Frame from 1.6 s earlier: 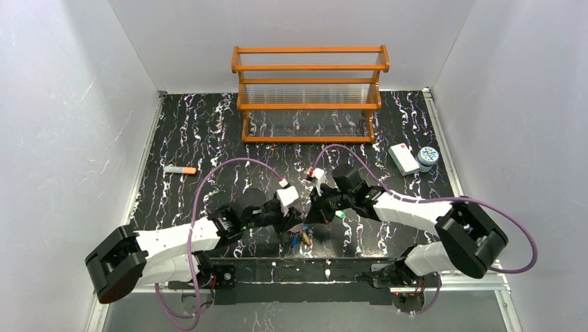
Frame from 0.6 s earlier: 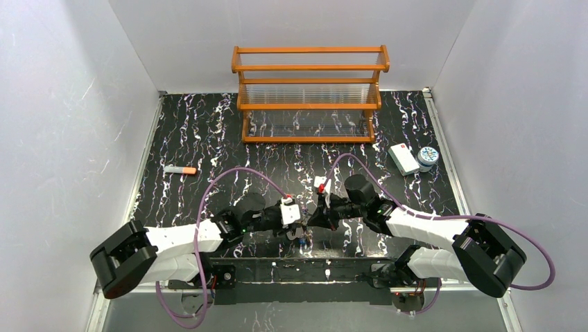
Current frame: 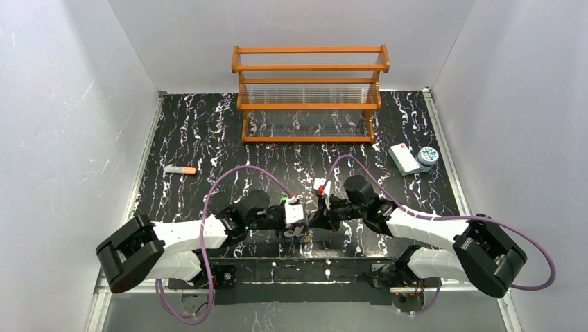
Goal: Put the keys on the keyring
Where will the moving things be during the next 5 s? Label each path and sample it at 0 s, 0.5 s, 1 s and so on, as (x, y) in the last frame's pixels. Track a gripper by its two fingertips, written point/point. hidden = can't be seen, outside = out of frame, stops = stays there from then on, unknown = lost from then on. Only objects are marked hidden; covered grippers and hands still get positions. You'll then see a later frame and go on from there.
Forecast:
robot's right gripper: (308, 224)/(308, 224) (305, 216)/(316, 196) (314, 204)/(334, 199) (323, 206)/(335, 205) (325, 205)/(332, 205) (331, 205)/(331, 205) (322, 207)/(334, 206) (326, 207)/(328, 207) (325, 211)/(332, 209) (330, 213)/(336, 211) (331, 213)/(337, 212)

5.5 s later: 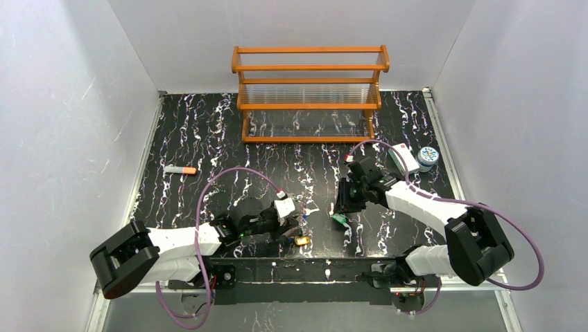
key with green tag: (338, 217) (339, 218) (339, 218) (339, 217) (327, 219) (315, 222) stops
robot's right gripper: (335, 211)/(339, 211) (335, 214)/(337, 214) (335, 215)/(338, 216) (336, 212)/(336, 212) (328, 214)/(328, 214) (318, 221)/(318, 221) stops

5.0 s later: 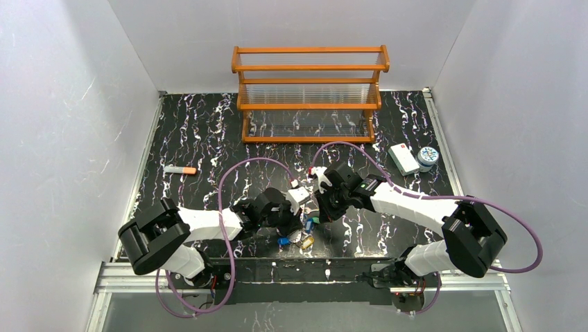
key with green tag: (314, 220) (311, 216) (305, 220) (300, 227) (298, 230) (296, 232) stops
robot's left gripper: (302, 225)/(303, 226) (297, 225)/(297, 226) (294, 223)/(295, 224) stops
robot's right gripper: (320, 221)/(320, 221) (319, 216)/(319, 216) (307, 216)/(307, 216) (303, 224)/(303, 224) (300, 229)/(300, 229) (298, 229)/(298, 229) (295, 226)/(295, 226) (297, 226)/(297, 226) (297, 229)/(297, 229) (299, 233)/(307, 221) (306, 238)/(308, 222)

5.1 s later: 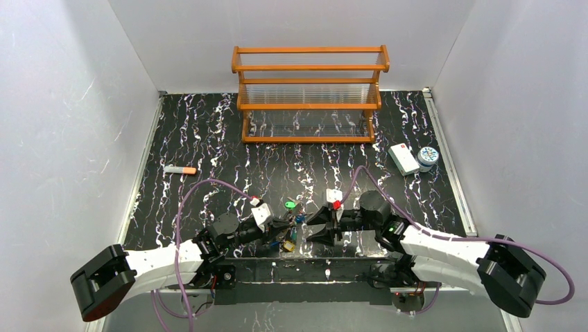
key with green tag: (294, 234) (294, 234) (293, 234) (292, 235) (291, 235) (290, 235) (295, 231) (302, 225) stops
robot's left gripper: (290, 223)/(291, 225) (290, 223)/(291, 225) (290, 223)/(291, 225) (290, 222)/(290, 224) (290, 221)/(290, 223) (290, 221)/(290, 223) (290, 221)/(291, 222) (282, 207)/(293, 226) (290, 215)/(293, 223) (297, 216)/(299, 224) (298, 220)/(298, 221)
robot's right gripper: (306, 238)/(306, 223) (298, 233)/(298, 225) (294, 231)/(294, 225) (292, 231)/(292, 224) (292, 230)/(292, 220) (291, 229)/(291, 222) (289, 224)/(289, 224) (289, 219)/(289, 219) (299, 221)/(299, 221) stops

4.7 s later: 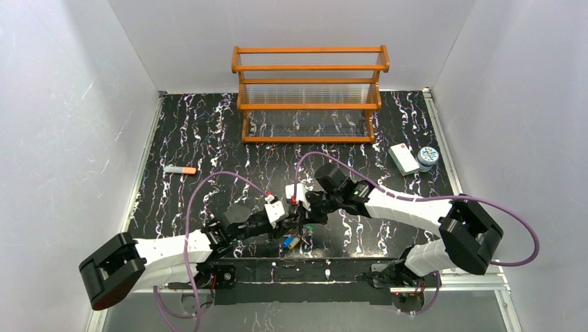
robot's left gripper: (297, 216)/(299, 223) (295, 218)/(295, 220) (282, 204)/(289, 212) (289, 211)/(296, 223) (303, 220)/(305, 227) (300, 220)/(302, 226) (301, 219)/(303, 226) (301, 219)/(303, 228) (295, 220)/(298, 231) stops

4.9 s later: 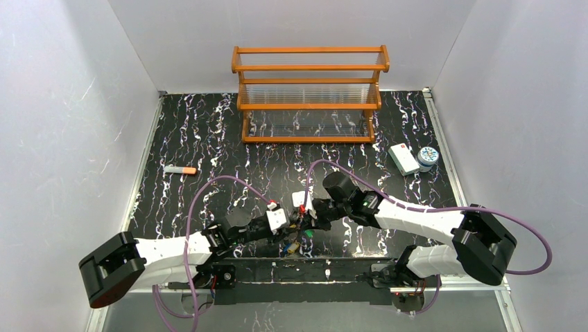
keyring with colored tagged keys: (293, 236) (294, 234) (294, 231) (295, 229) (297, 226) (299, 222) stops
key with green tag: (308, 233) hidden hidden hidden hidden hidden (301, 216) (302, 199) stops
robot's left gripper: (297, 222)/(299, 229) (299, 226)/(300, 227) (293, 222)/(294, 224) (294, 220)/(295, 222) (293, 216)/(294, 217) (298, 210)/(299, 211) (297, 199)/(308, 212) (256, 165)/(279, 173) (211, 173)/(237, 173) (203, 171)/(229, 170) (203, 171)/(229, 170)
robot's right gripper: (300, 228)/(300, 228) (300, 228)/(300, 228) (300, 228)/(300, 223) (296, 228)/(296, 226) (298, 229)/(299, 207) (311, 213)/(318, 191) (320, 199)/(333, 182) (342, 180)/(361, 172) (360, 173)/(383, 169) (368, 168)/(391, 164) (375, 167)/(398, 166)

